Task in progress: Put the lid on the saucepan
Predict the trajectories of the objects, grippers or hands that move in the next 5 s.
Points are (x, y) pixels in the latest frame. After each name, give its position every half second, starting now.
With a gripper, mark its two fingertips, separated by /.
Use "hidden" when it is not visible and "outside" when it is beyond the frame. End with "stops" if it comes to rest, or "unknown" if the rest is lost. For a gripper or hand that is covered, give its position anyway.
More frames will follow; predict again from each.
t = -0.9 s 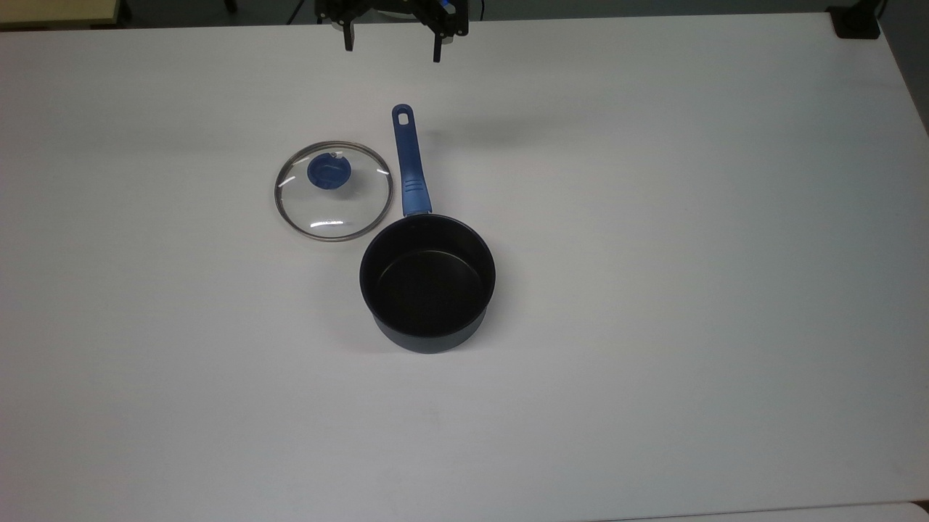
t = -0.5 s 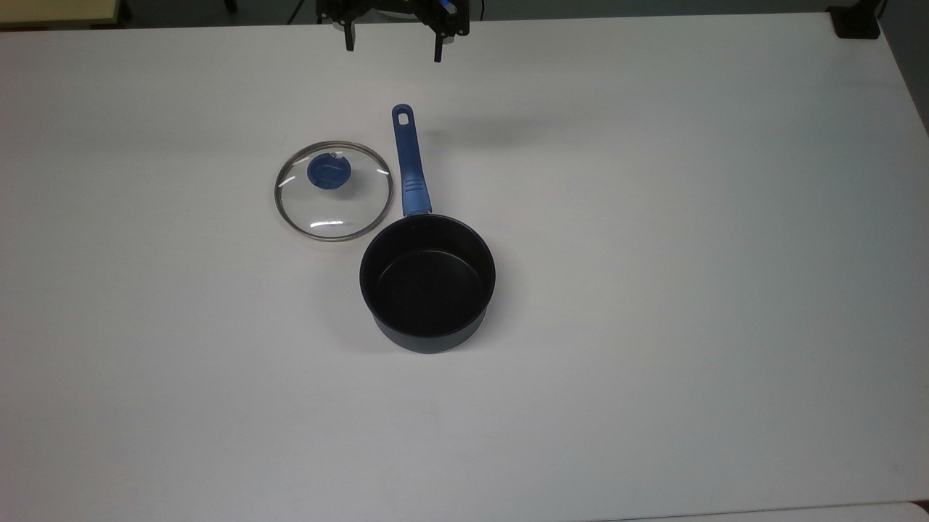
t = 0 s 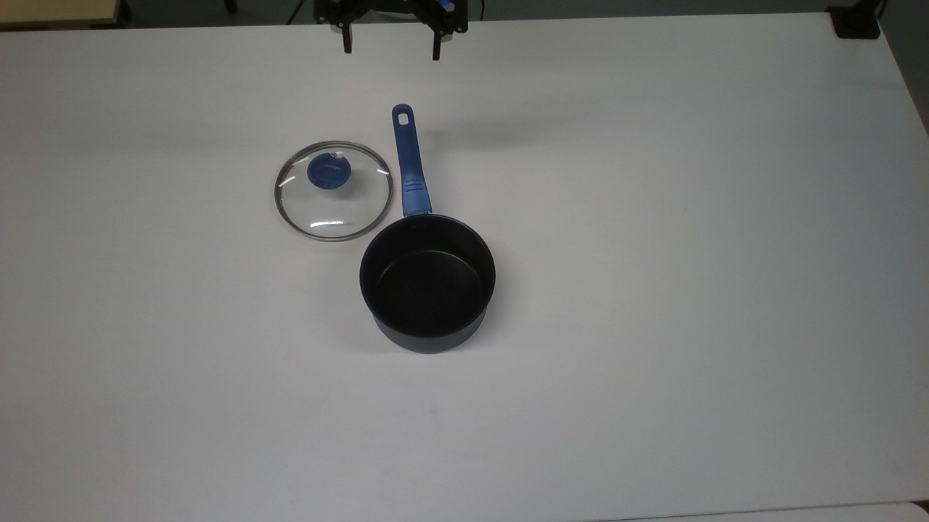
glass lid with blue knob: (334, 190) (334, 190) (334, 190) (334, 190) (333, 191) (332, 191) (327, 190) (285, 180) (313, 201) (391, 241) (429, 263)
gripper: (351, 47)/(430, 53) (301, 86)/(367, 57) (304, 166)/(340, 120) (307, 193)/(334, 147) (312, 191)/(331, 156) (312, 191)/(331, 156) (313, 191)/(329, 159) (248, 171)/(274, 141) (267, 184)/(310, 167) (377, 216)/(423, 206) (405, 242)/(450, 232)

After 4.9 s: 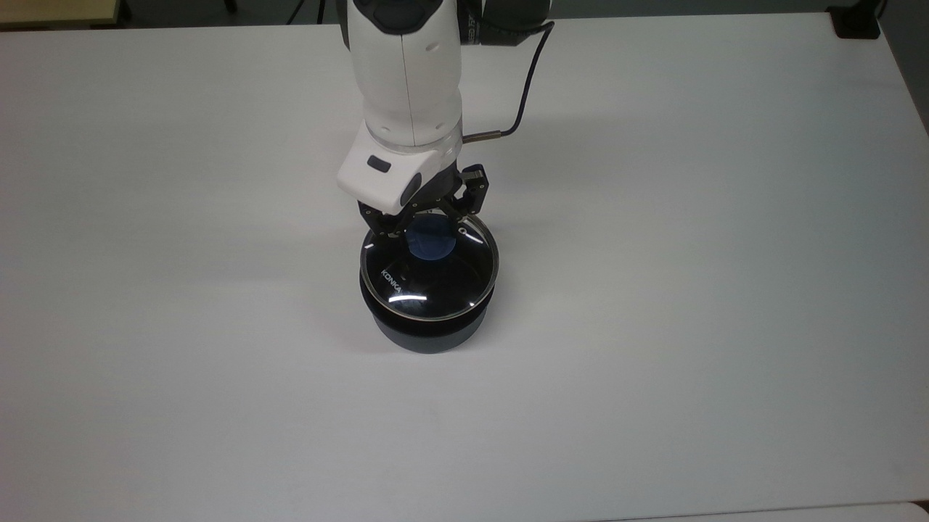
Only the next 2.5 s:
gripper: (405, 241)/(450, 231) (405, 248)/(450, 239) (404, 248)/(450, 240) (398, 255)/(453, 246) (373, 212)/(449, 204) (313, 79)/(394, 88)

